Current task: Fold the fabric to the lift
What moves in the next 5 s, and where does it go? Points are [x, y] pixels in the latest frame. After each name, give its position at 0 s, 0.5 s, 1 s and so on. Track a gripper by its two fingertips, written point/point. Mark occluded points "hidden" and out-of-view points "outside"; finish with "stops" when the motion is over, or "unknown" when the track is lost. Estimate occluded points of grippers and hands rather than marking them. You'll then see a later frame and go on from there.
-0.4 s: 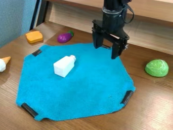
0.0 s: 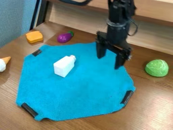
blue cloth with black tabs: [74, 81] [74, 81] [74, 81] [74, 81] [77, 82] [85, 87] [78, 84] [74, 81] [72, 78] [70, 75] [68, 77]
white bottle: [65, 66] [65, 66] [65, 66] [65, 66] [69, 67] [78, 71] [80, 71] hidden hidden hidden hidden
black robot gripper: [100, 58]/[117, 68] [105, 72]/[124, 83] [110, 86]/[130, 97] [115, 97]/[135, 107] [123, 96]/[134, 103] [137, 97]/[142, 99] [116, 71]/[119, 72] [85, 58]/[88, 59] [69, 52]/[72, 54] [58, 50]/[61, 51] [53, 51]/[60, 52]

